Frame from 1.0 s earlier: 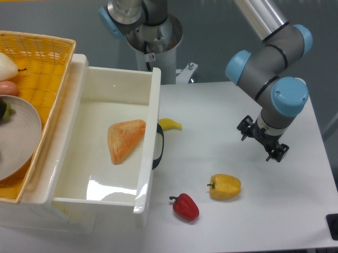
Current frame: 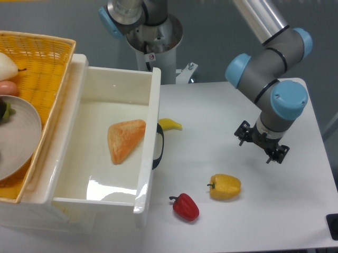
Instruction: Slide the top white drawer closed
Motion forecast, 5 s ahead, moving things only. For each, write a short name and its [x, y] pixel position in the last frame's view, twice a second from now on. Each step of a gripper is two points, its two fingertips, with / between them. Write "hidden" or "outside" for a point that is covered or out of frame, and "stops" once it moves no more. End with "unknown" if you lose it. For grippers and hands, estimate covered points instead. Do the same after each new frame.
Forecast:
top white drawer: [107, 143] [107, 143] [107, 143] [107, 143] [107, 143] [107, 143] [107, 143] [107, 143] [106, 143] [98, 142] [89, 142]
triangular orange bread: [125, 139] [125, 139] [125, 139] [125, 139] [125, 139] [125, 139] [125, 139] [125, 139] [123, 139] [117, 138] [109, 138]
gripper: [268, 160]/[243, 144] [268, 155]/[240, 142] [242, 151]/[218, 148] [214, 146]/[200, 145] [195, 146]/[192, 146] [178, 148]/[176, 148] [173, 150]/[172, 150] [168, 149]/[166, 149] [164, 147]/[162, 147] [158, 146]/[156, 146] [149, 146]/[147, 145]

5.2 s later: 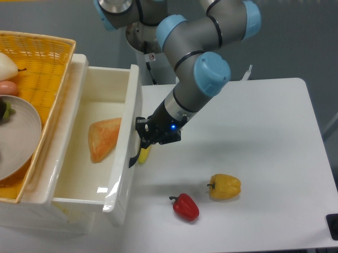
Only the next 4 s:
top white drawer: [86, 142] [76, 142] [66, 141] [56, 141] [48, 140] [43, 141] stops
triangular orange bread: [105, 138] [96, 137] [86, 136] [79, 136] hidden hidden hidden hidden hidden
gripper: [145, 146]/[143, 145] [136, 146]/[133, 145] [125, 146]/[123, 145] [114, 145]/[112, 144] [105, 146]/[103, 145] [99, 146]/[96, 145] [121, 150]/[105, 145] [179, 156]/[158, 152] [242, 155]/[212, 148]

